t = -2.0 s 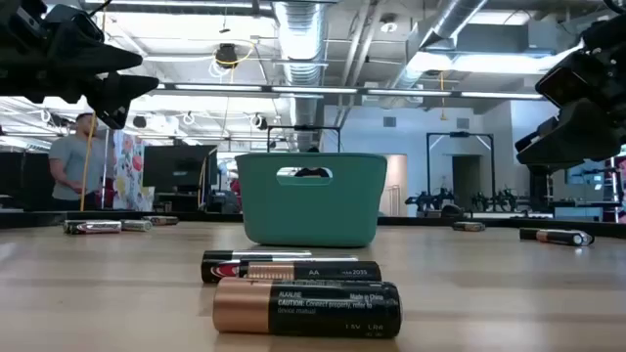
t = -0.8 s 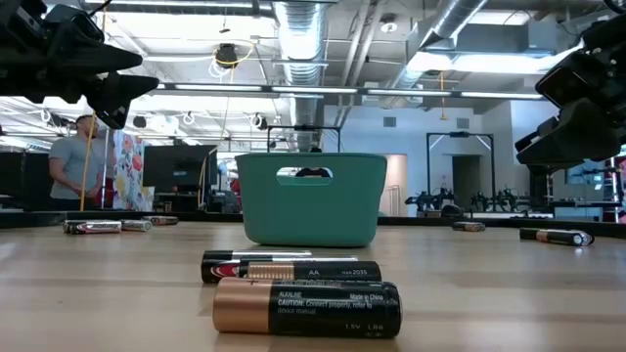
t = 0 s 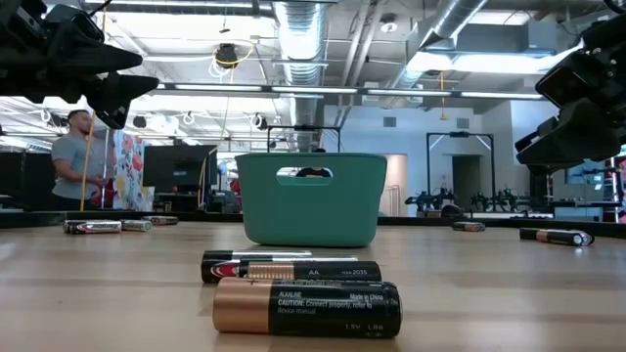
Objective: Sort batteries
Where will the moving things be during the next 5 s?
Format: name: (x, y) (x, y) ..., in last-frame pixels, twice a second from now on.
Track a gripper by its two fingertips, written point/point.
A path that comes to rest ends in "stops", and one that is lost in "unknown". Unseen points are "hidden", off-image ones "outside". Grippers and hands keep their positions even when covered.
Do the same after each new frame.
robot's right gripper: (527, 161)/(524, 163) (527, 161)/(524, 163) (527, 161)/(524, 163) (527, 161)/(524, 163) (527, 161)/(524, 163) (524, 155)/(521, 157) (525, 157)/(522, 158) (524, 156)/(521, 158) (518, 131)/(515, 133) (513, 53)/(512, 54) (598, 97)/(598, 97)

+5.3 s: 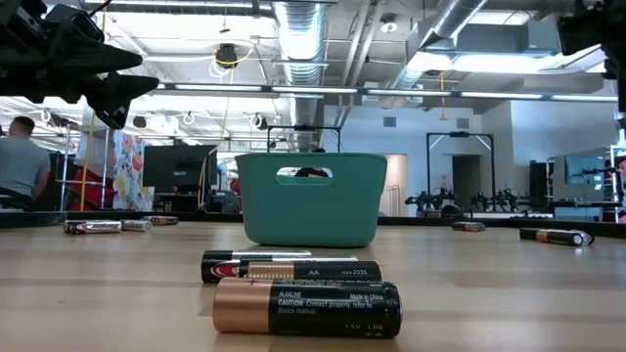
green plastic basket: (311, 199) (311, 199) (311, 199) (311, 199) (311, 199) (311, 199) (311, 199) (311, 199) (309, 199) (275, 198) (254, 198)
blue plastic basket: hidden hidden hidden hidden hidden hidden (599, 66) (542, 132) (474, 185) (434, 197) (424, 201)
robot's right gripper: outside outside outside outside outside outside outside (477, 148)/(477, 148) (418, 205)/(418, 205) (365, 194)/(365, 194) (386, 202)/(386, 202)

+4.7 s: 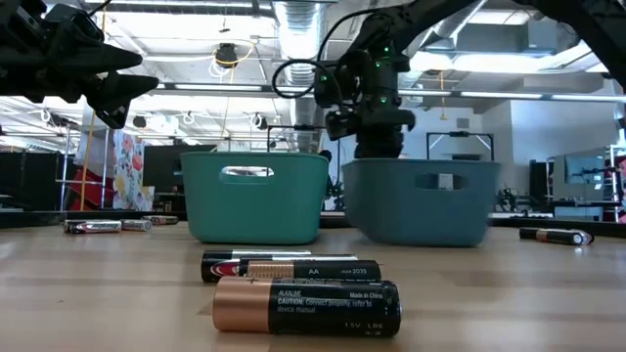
robot's left gripper: (155, 91)/(140, 72) (155, 91)/(140, 72) (155, 91)/(140, 72) (155, 91)/(140, 72) (155, 91)/(140, 72) (155, 90)/(140, 72) (155, 91)/(140, 72) (154, 92)/(141, 70) (165, 85)/(161, 65) (191, 97)/(200, 89) (171, 148)/(179, 146)
robot's right gripper: (380, 196)/(380, 196) (386, 202)/(386, 202) (382, 202)/(382, 202) (380, 198)/(379, 199) (377, 157)/(375, 159) (381, 118)/(383, 122) (409, 94)/(413, 100) (465, 71)/(469, 80) (491, 110)/(494, 119) (485, 108)/(485, 115) (474, 115)/(475, 121)

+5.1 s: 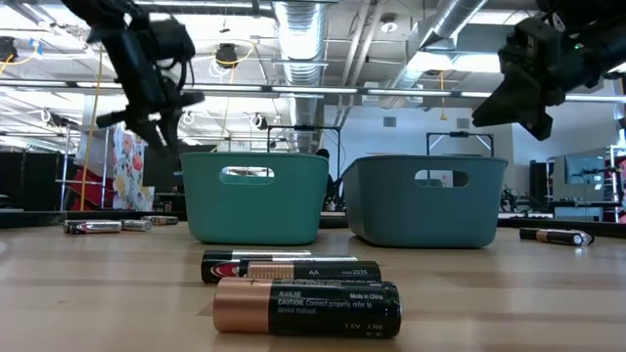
robot's left gripper: (166, 158)/(174, 156) (147, 197)/(155, 197) (150, 208)/(157, 209) (151, 208)/(158, 209) (150, 209)/(158, 209) (146, 209)/(154, 210) (142, 215)/(150, 216) (141, 218)/(149, 219) stops

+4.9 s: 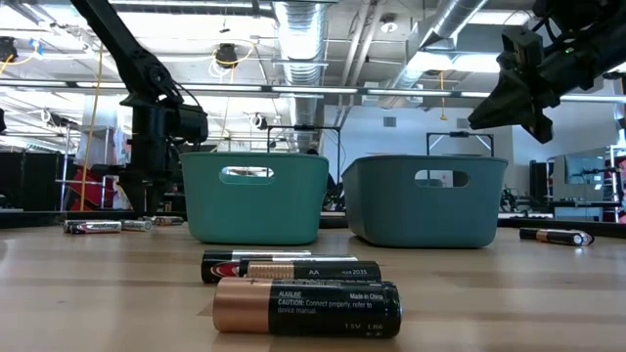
silver and black battery: (152, 221) (154, 212) (156, 203) (185, 182) (220, 157) (248, 131) (279, 146) (254, 173) hidden hidden hidden
robot's left gripper: (141, 221)/(147, 222) (139, 208)/(146, 209) (147, 200)/(153, 200) (177, 193)/(183, 192) (217, 158)/(222, 156) (246, 132)/(249, 129) (274, 146)/(277, 143) (280, 178)/(284, 175) (274, 205)/(275, 204) (274, 205)/(274, 205) (271, 222)/(271, 222)
robot's right gripper: (468, 118)/(471, 125) (471, 123)/(474, 130) (472, 124)/(474, 130) (472, 124)/(475, 130) (472, 124)/(475, 130) (472, 124)/(475, 130) (473, 124)/(475, 131) (477, 120)/(479, 127) (484, 115)/(484, 122) stops

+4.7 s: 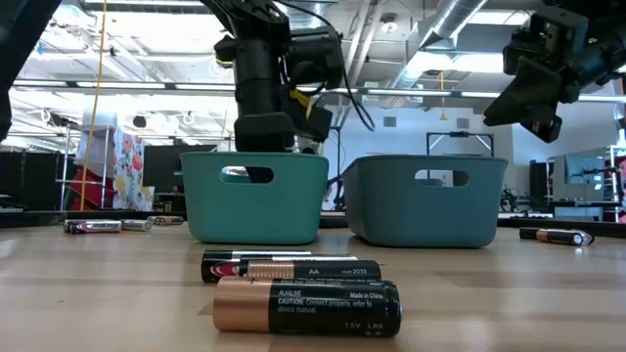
robot's left gripper: (272, 215)/(272, 215) (272, 226)/(272, 227) (272, 227)/(272, 228) (283, 203)/(284, 203) (263, 178)/(263, 177) (248, 136)/(250, 134) (184, 151)/(192, 151) (156, 192)/(167, 194) (154, 217)/(164, 219) (143, 227)/(150, 228) (148, 221)/(152, 221)

